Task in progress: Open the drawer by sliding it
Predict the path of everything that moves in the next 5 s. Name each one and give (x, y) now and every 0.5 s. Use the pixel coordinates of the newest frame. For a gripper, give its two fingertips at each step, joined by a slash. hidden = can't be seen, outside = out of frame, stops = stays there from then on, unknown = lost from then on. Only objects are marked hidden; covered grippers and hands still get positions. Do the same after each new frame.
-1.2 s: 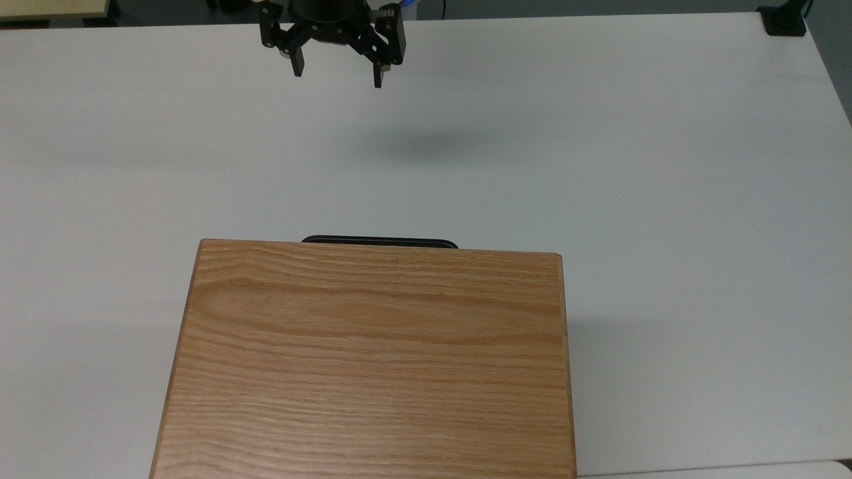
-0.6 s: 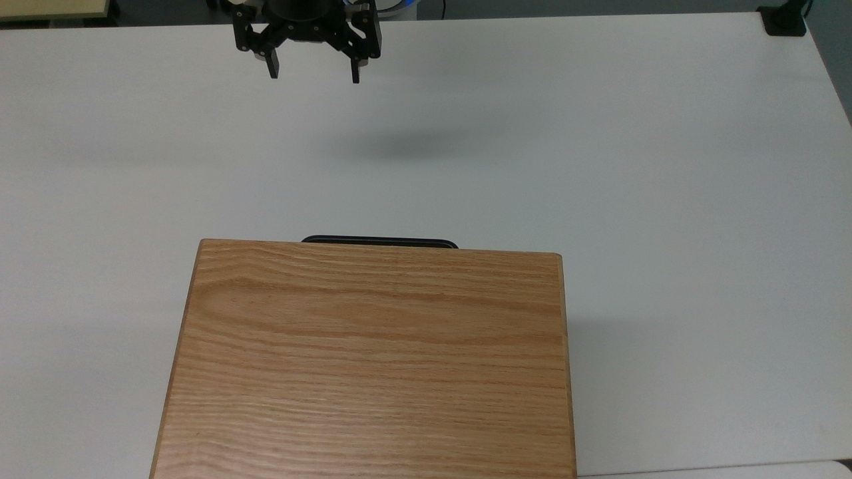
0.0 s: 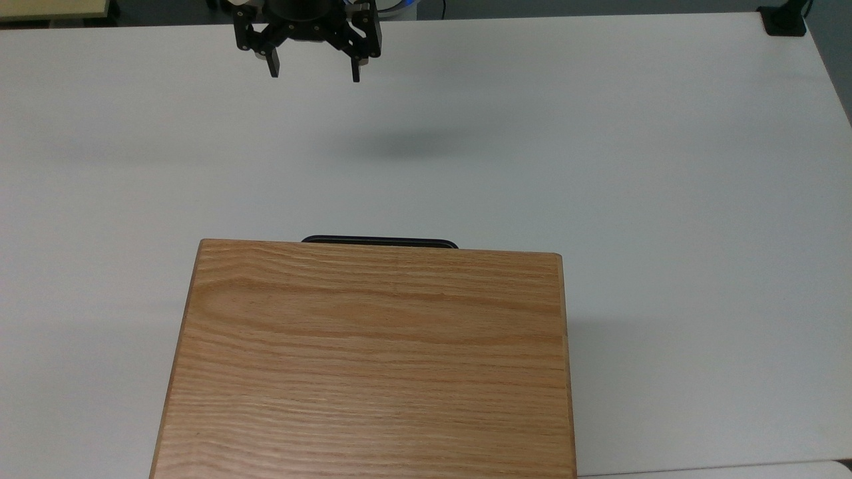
gripper: (282, 74)/(355, 78) (281, 74)/(354, 77) (280, 74)/(354, 77) (280, 74)/(354, 77) (280, 74)/(354, 77) (288, 75)/(358, 89) (292, 103)/(323, 139) (322, 163)/(329, 195) (371, 211)/(380, 235) (394, 233)/(402, 252) (389, 247)/(392, 256)

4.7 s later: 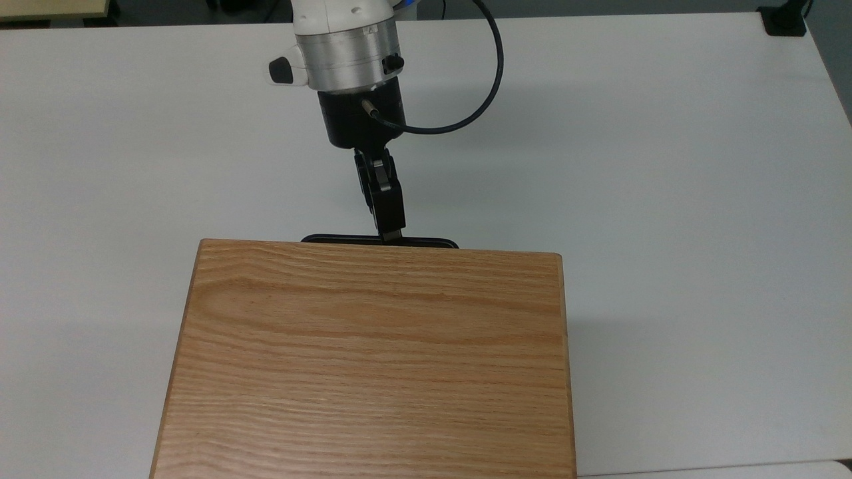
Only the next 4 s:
wooden drawer with black handle: (375, 362) (375, 361) (378, 328) (381, 282) (385, 251) stops
gripper: (393, 244)/(397, 256) (389, 247)/(391, 256) (384, 236)/(386, 245) (380, 187)/(382, 194) (370, 122)/(373, 130) (377, 104)/(381, 111) (377, 62)/(405, 77) outside (294, 16)/(367, 10)

